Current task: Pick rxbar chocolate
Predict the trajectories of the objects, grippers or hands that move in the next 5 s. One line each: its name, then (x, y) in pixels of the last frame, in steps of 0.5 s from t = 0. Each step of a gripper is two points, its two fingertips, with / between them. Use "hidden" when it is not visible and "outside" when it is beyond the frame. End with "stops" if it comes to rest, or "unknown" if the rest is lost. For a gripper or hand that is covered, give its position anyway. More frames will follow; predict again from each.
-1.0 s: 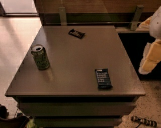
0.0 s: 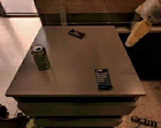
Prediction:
robot gripper: (128, 45)/(136, 11) (117, 37)/(132, 11) (106, 35)/(122, 16) (98, 34)/(113, 19) (94, 34)/(109, 19) (91, 33)/(105, 18) (87, 33)/(101, 18) (82, 35)/(95, 20) (77, 36)/(90, 22) (73, 38)/(85, 24) (71, 40)/(83, 26)

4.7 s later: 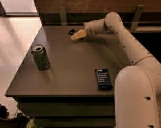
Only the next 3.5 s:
black chocolate RXBAR: (77, 34) (77, 34) (77, 34) (76, 34) (76, 33) (76, 33) (74, 33) (76, 25)
robot gripper: (72, 38)/(84, 24) (71, 40)/(82, 27) (70, 40)/(80, 28) (70, 38)/(78, 29) (71, 36)/(76, 29) (72, 34)/(75, 30) (70, 33)/(73, 29) (72, 26)/(75, 21)

